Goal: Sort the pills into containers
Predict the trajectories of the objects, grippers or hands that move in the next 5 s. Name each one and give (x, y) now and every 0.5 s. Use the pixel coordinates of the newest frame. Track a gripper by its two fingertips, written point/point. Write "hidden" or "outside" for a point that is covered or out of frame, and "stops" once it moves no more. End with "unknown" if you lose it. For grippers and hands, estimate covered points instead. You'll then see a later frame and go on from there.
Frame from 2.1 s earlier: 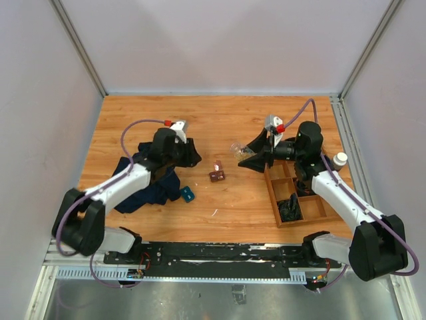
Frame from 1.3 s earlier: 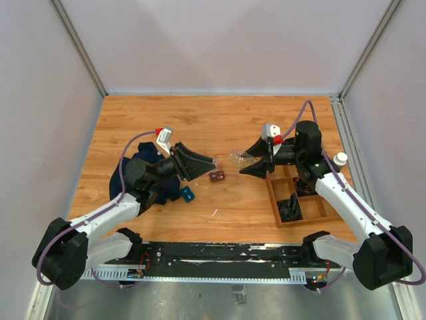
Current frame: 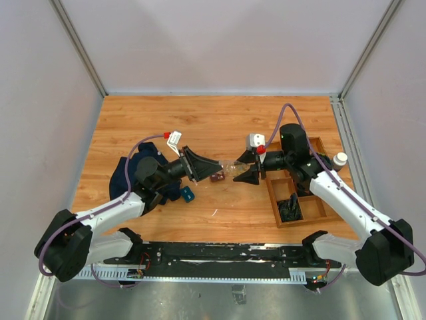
robot's left gripper: (220, 164)/(222, 167) (221, 165)/(223, 167) (222, 165)/(225, 167) (223, 165)/(227, 167) (226, 168)/(230, 171) (232, 164)/(233, 174) (230, 160)/(232, 174) (222, 161)/(228, 181) (209, 163)/(216, 182) (212, 152)/(224, 157) (217, 157)/(230, 159)

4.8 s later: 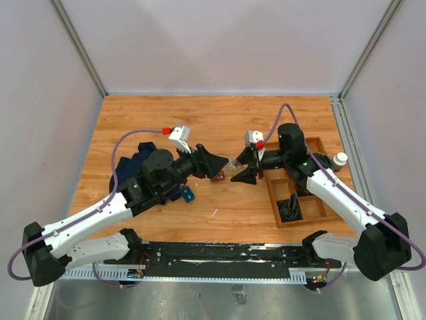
robot's left gripper: (214, 155)/(228, 158) (221, 158)/(232, 161) (225, 159)/(234, 162) (226, 158)/(235, 162) (227, 160)/(234, 166) (228, 160)/(233, 169) (215, 153)/(227, 171) (207, 157)/(218, 166) (218, 154)/(232, 159) (223, 156)/(236, 161) (224, 158)/(235, 162)

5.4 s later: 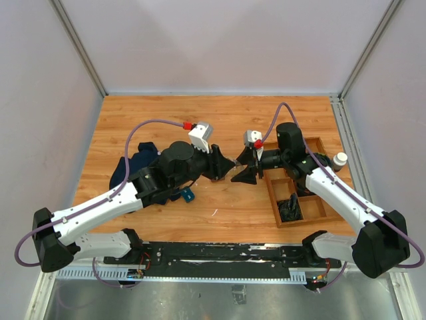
robot's left gripper: (226, 159)/(234, 162) (224, 162)/(230, 170) (224, 158)/(232, 177) (212, 153)/(223, 175) (209, 155)/(224, 162) (215, 156)/(232, 159) (226, 161)/(233, 164) (226, 166)/(232, 174) (230, 160)/(233, 179) (218, 156)/(226, 178) (219, 164)/(230, 172)

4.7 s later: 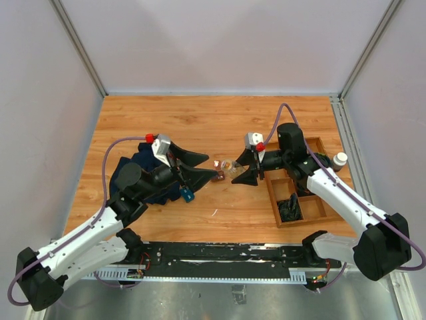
robot's left gripper: (209, 156)/(217, 170) (219, 158)/(235, 160) (223, 160)/(234, 161) (226, 161)/(235, 165) (233, 161)/(238, 170) (231, 159)/(237, 176) (218, 163)/(227, 186) (217, 162)/(229, 170) (222, 157)/(238, 160) (226, 157)/(238, 159) (227, 156)/(237, 160)

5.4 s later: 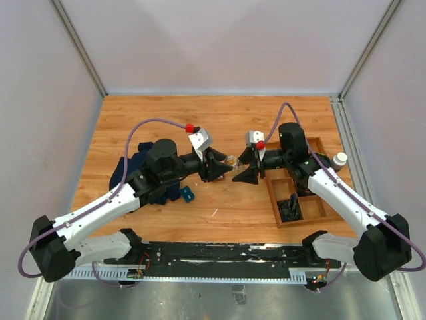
clear pill bottle: (235, 165) (234, 160) (232, 158) (233, 159) (233, 161) (234, 161) (234, 161) (234, 161) (235, 161) (236, 161) (237, 152)
robot's left gripper: (228, 159)/(233, 167) (215, 149)/(227, 169) (197, 150)/(208, 162) (208, 143)/(221, 149) (222, 147)/(237, 152) (229, 149)/(239, 151) (229, 151)/(236, 158) (219, 145)/(230, 164) (229, 150)/(238, 160) (234, 150)/(240, 158) (230, 139)/(237, 146)
robot's right gripper: (232, 178)/(231, 165) (231, 178)/(230, 165) (228, 169)/(227, 160) (229, 170)/(229, 160) (230, 171)/(230, 161) (230, 171)/(231, 161) (230, 173)/(229, 162) (231, 174)/(229, 163) (231, 174)/(229, 163) (231, 175)/(230, 164) (237, 172)/(238, 150)

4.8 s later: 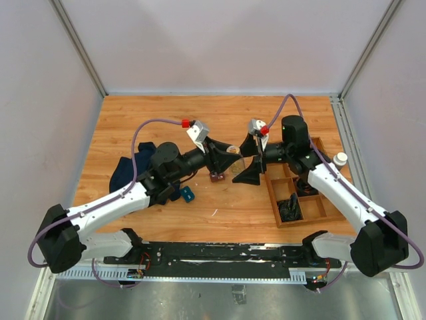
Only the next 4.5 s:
clear pill bottle: (236, 161) (242, 138) (251, 117) (256, 123) (259, 126) (260, 126) (260, 126) (260, 126) hidden hidden
robot's left gripper: (233, 147)/(240, 154) (233, 128)/(241, 133) (248, 107)/(256, 111) (251, 112)/(259, 113) (251, 116)/(265, 119) (253, 108)/(268, 115) (204, 147)/(216, 150) (200, 156)/(206, 156) (195, 166)/(206, 176) (194, 173)/(204, 187)
robot's right gripper: (233, 179)/(231, 157) (257, 151)/(268, 133) (274, 137)/(291, 123) (274, 136)/(291, 123) (275, 137)/(290, 124) (273, 145)/(286, 129) (242, 165)/(251, 152) (229, 179)/(235, 172) (223, 164)/(228, 157) (220, 164)/(226, 160)

